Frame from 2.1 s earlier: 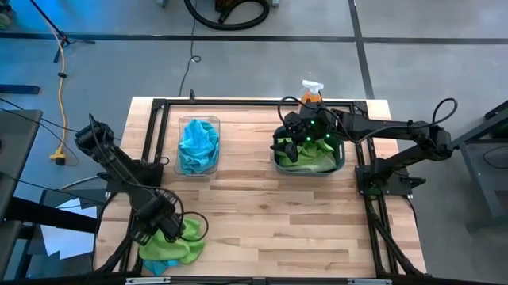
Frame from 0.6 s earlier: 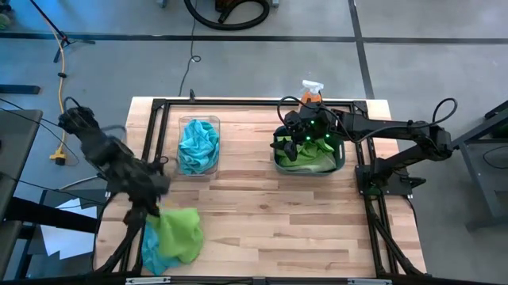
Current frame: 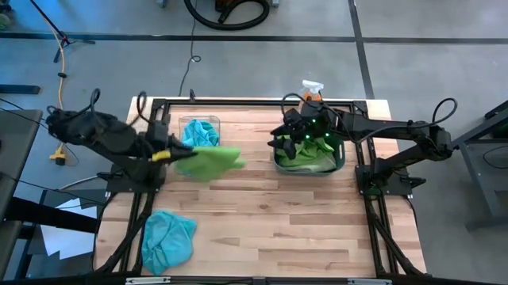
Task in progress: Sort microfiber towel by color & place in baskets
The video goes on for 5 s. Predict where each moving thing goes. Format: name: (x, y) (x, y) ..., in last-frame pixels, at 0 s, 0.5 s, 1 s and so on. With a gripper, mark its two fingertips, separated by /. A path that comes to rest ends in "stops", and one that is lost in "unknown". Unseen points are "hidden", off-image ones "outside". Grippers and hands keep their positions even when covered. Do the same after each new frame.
green microfiber towel: (209, 162) (226, 161) (239, 159) (238, 160) (238, 162) (238, 161) (248, 158) (283, 144) (310, 134) (309, 139) (307, 144)
robot's left gripper: (196, 153)/(196, 153) (217, 145)/(217, 145) (231, 146)/(231, 146) (235, 145)/(235, 145) (235, 145)/(235, 145) (235, 144)/(235, 144) (225, 137)/(226, 144) (201, 129)/(203, 138) stops
robot's right gripper: (268, 144)/(271, 135) (264, 145)/(260, 135) (258, 143)/(258, 130) (248, 150)/(248, 136) (233, 159)/(233, 146) (233, 156)/(233, 155) (247, 150)/(247, 150) (294, 139)/(294, 139) (314, 114)/(314, 114) (311, 139)/(311, 139) (292, 138)/(292, 138)

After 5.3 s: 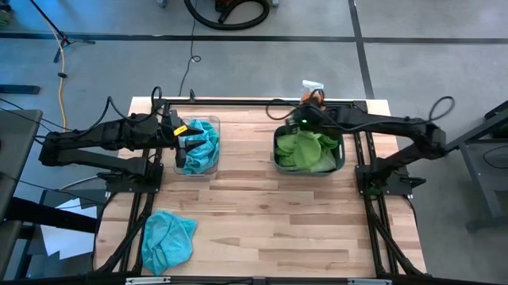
robot's right gripper: (298, 120)/(298, 120) (312, 116)/(312, 116) (309, 152)/(309, 152) (307, 149)/(307, 149) (305, 154)/(305, 154) (300, 155)/(309, 154) (300, 152)/(309, 151) (306, 140)/(316, 139) (308, 117)/(317, 114) (280, 125)/(285, 117) (264, 153)/(264, 139)

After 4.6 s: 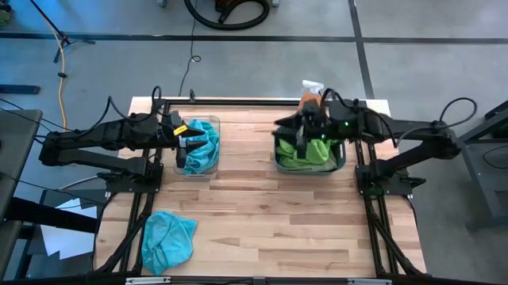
blue microfiber towel: (167, 241) (167, 241) (167, 241) (167, 241) (167, 241) (167, 241) (167, 242) (174, 241) (193, 238) (225, 161) (229, 146)
robot's left gripper: (205, 134)/(207, 142) (209, 127)/(209, 136) (212, 166)/(209, 175) (183, 225)/(185, 234) (164, 242)/(168, 253) (163, 238)/(168, 252) (163, 239)/(168, 251) (169, 245)/(169, 246) (183, 239)/(183, 239) (216, 168)/(216, 168) (223, 144)/(223, 144)
robot's right gripper: (273, 132)/(276, 123) (264, 152)/(264, 138) (264, 152)/(264, 138) (265, 150)/(266, 138) (267, 153)/(268, 141) (267, 153)/(269, 141) (267, 153)/(269, 141) (267, 154)/(269, 143) (268, 157)/(269, 146) (267, 156)/(268, 145) (265, 150)/(265, 137)

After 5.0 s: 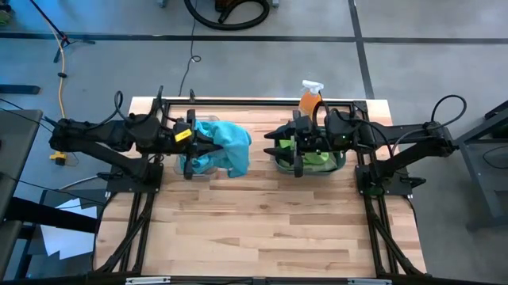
blue microfiber towel: (229, 146) (228, 146) (212, 143) (215, 136) (218, 130) (221, 123) (212, 127) (203, 131) (200, 137) (197, 140) (196, 139)
robot's left gripper: (223, 144)/(223, 144) (223, 143)/(223, 143) (208, 140)/(208, 140) (194, 135)/(194, 135) (193, 135)/(193, 135) (217, 118)/(217, 118) (205, 114)/(205, 114) (195, 120)/(195, 120) (186, 132)/(186, 132) (175, 136)/(175, 136) (173, 117)/(173, 117)

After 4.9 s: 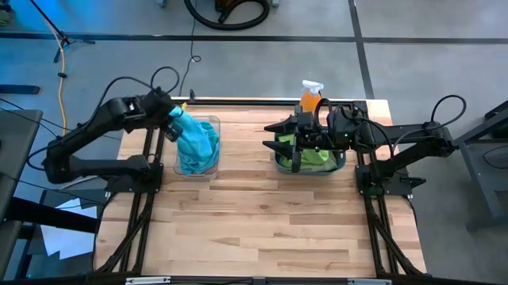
robot's left gripper: (169, 119)/(169, 119) (192, 121)/(192, 121) (205, 151)/(205, 151) (196, 146)/(196, 146) (199, 151)/(199, 152) (201, 144)/(202, 150) (193, 141)/(196, 151) (192, 138)/(195, 148) (198, 127)/(201, 137) (221, 121)/(221, 131) (227, 160)/(222, 172)

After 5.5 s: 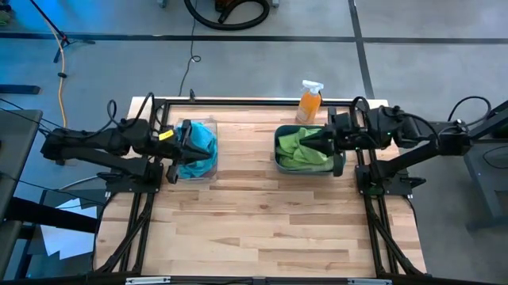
robot's left gripper: (211, 155)/(211, 156) (203, 157)/(203, 157) (197, 156)/(197, 156) (197, 156)/(197, 156) (201, 161)/(201, 161) stops
robot's right gripper: (299, 142)/(299, 141) (302, 144)/(302, 144) (302, 143)/(302, 143) (303, 145)/(303, 145) (303, 146)/(303, 146) (304, 148)/(304, 148) (337, 139)/(337, 139) (333, 153)/(333, 153) (337, 155)/(337, 155) (327, 159)/(327, 159) (324, 162)/(324, 162)

